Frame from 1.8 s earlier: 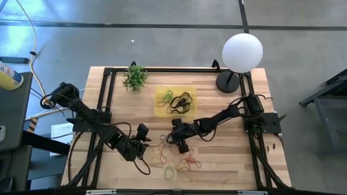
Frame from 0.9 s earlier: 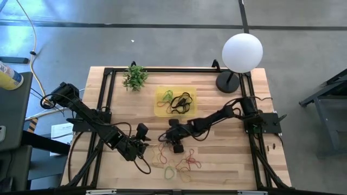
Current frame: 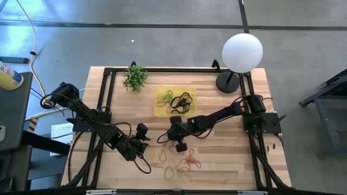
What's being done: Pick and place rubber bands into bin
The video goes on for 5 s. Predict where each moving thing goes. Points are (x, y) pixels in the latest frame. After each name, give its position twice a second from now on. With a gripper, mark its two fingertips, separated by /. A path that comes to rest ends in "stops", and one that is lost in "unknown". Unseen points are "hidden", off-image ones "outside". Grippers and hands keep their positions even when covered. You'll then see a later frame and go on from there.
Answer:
red rubber band: (163, 152) (166, 150) (169, 150) (170, 151) (170, 150) (171, 150) (173, 150) (174, 150) (176, 148) (177, 146) (180, 141)
purple rubber band: (170, 140) (175, 141) (178, 144) stops
robot's right gripper: (169, 138)/(169, 137) (169, 136)/(169, 136) (176, 144)/(176, 144) (177, 145)/(177, 143) (179, 146)/(178, 144) (180, 146)/(179, 142) (184, 149)/(183, 144) (185, 147)/(184, 144) (186, 144)/(186, 144) (187, 138)/(187, 138) (184, 127)/(184, 127)

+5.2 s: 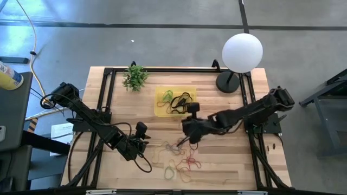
red rubber band: (181, 138) (176, 109) (162, 107) (164, 108) stops
robot's right gripper: (181, 119)/(181, 119) (174, 98)/(174, 98) (166, 99)/(166, 99) (164, 105)/(164, 105) (164, 108)/(164, 104) (166, 111)/(166, 106) (169, 128)/(167, 123) (181, 148)/(179, 143) (182, 159)/(181, 153) (184, 162)/(183, 156) (184, 161)/(182, 156)

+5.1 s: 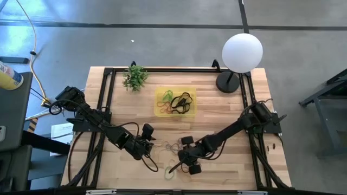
red rubber band: (186, 164) (186, 164) (186, 164) (186, 161) (183, 154) (180, 146) (180, 146) (178, 145) (176, 145) stops
red rubber band: hidden hidden hidden hidden (184, 152) (181, 143) (181, 143) (179, 143) (177, 143) stops
robot's left gripper: (155, 140)/(154, 144) (155, 140)/(154, 144) (155, 140)/(154, 144) (155, 140)/(154, 144) (155, 140)/(154, 144) (155, 140)/(154, 143) (155, 139)/(153, 143) (162, 143)/(160, 147) (167, 139)/(166, 144) (173, 143)/(171, 147) (174, 140)/(171, 147)
robot's right gripper: (184, 162)/(182, 157) (184, 162)/(183, 159) (184, 161)/(184, 161) (184, 156)/(184, 156) (181, 147)/(181, 147) (177, 132)/(177, 132) (178, 133)/(178, 133) (175, 135)/(175, 135) (172, 136)/(172, 136) stops

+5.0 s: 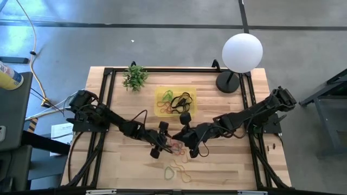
red rubber band: (175, 145) (173, 145) (174, 146) (175, 145) (173, 147) (169, 144) (161, 141) (152, 140) (151, 140) (153, 142) (155, 141)
red rubber band: (176, 144) (176, 144) (176, 144) (177, 141) (182, 143) (185, 141) (189, 141) (196, 143) (192, 144) (185, 146) (182, 149)
robot's left gripper: (174, 140)/(171, 147) (174, 140)/(171, 147) (172, 143)/(172, 144) (169, 143)/(169, 143) (165, 146)/(165, 146) (160, 146)/(160, 146) (152, 140)/(152, 140) (145, 135)/(145, 135) (151, 134)/(151, 134) (152, 138)/(152, 138) (152, 139)/(152, 139)
robot's right gripper: (172, 137)/(172, 137) (172, 137)/(172, 137) (172, 137)/(172, 137) (179, 135)/(179, 135) (191, 138)/(191, 138) (196, 138)/(196, 138) (198, 137)/(198, 137) (198, 138)/(198, 138) (194, 139)/(194, 139) (186, 146)/(186, 146) (186, 149)/(185, 144)

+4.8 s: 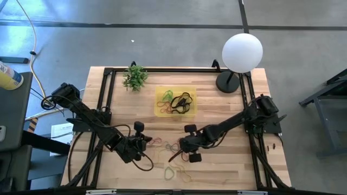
red rubber band: (155, 142) (157, 139) (159, 135) (168, 115) (166, 107) (164, 106) stops
red rubber band: (181, 147) (182, 151) (184, 154) (186, 159) (186, 161) (187, 161) (186, 161) hidden hidden hidden hidden
robot's left gripper: (152, 139)/(152, 139) (152, 137)/(152, 137) (159, 127)/(159, 127) (170, 107)/(170, 107) (165, 94)/(165, 94) (162, 98)/(162, 101) (166, 113)/(164, 119) (160, 134)/(158, 140) (152, 138)/(150, 144) stops
robot's right gripper: (185, 147)/(185, 145) (185, 148)/(185, 142) (189, 143)/(189, 137) (191, 148)/(191, 143) (191, 150)/(191, 145) (191, 150)/(191, 145) (189, 151)/(189, 146) (186, 157)/(186, 152) (185, 156)/(184, 153) (185, 155)/(185, 153) (186, 153)/(186, 153)

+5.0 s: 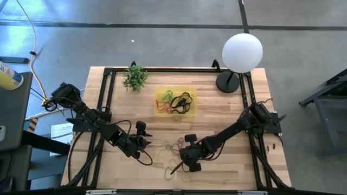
red rubber band: hidden (184, 153) (180, 146) (179, 115) (172, 108) stops
robot's right gripper: (186, 153)/(186, 153) (185, 150)/(185, 150) (182, 134)/(182, 134) (179, 106)/(179, 106) (175, 98)/(175, 98) (173, 103)/(173, 103) (173, 106)/(174, 102) (172, 119)/(171, 113) (175, 145)/(174, 140) (175, 151)/(174, 147) (175, 151)/(175, 149)

